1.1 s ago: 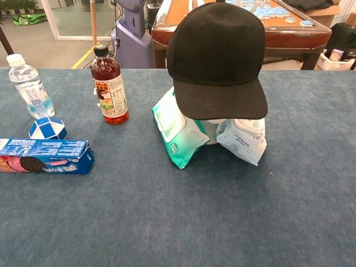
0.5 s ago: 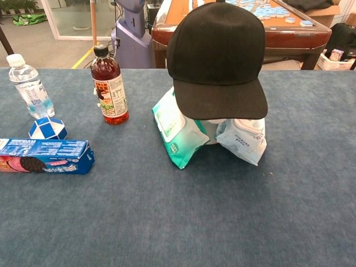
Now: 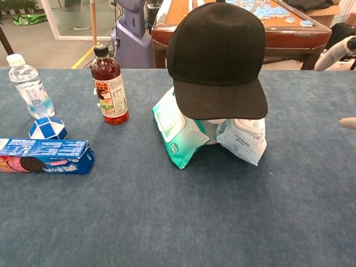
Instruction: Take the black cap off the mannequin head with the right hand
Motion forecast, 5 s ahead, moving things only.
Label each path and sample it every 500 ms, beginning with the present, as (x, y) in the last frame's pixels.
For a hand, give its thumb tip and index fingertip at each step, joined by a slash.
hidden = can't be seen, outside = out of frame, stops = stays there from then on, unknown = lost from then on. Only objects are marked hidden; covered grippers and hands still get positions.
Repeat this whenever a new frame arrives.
black baseball cap: (217, 61) (217, 61) (217, 61) (217, 61) (216, 58) (216, 53) (215, 48) (214, 44) (215, 42) (216, 38) (217, 32)
right robot hand: (340, 122)/(317, 69) (287, 133)/(262, 83) (249, 136)/(225, 87) (230, 126)/(209, 81) (226, 116)/(210, 72) (226, 103)/(212, 59) (223, 92)/(214, 55) (221, 80)/(220, 59) (223, 74)/(225, 62) (226, 62)/(228, 55) (229, 48)/(233, 42)

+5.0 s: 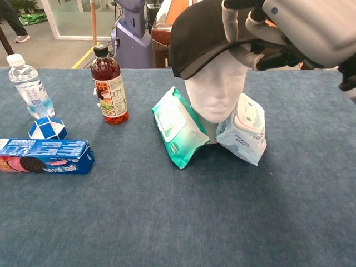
black baseball cap: (217, 32) (217, 21) (210, 4) (196, 1) (182, 0) hidden (304, 2) (348, 14) (335, 66) (329, 85) (315, 130)
right robot hand: (229, 48)/(233, 42) (233, 24)/(236, 13) (240, 0)/(243, 0) outside outside outside outside outside outside outside (355, 159)/(345, 120)

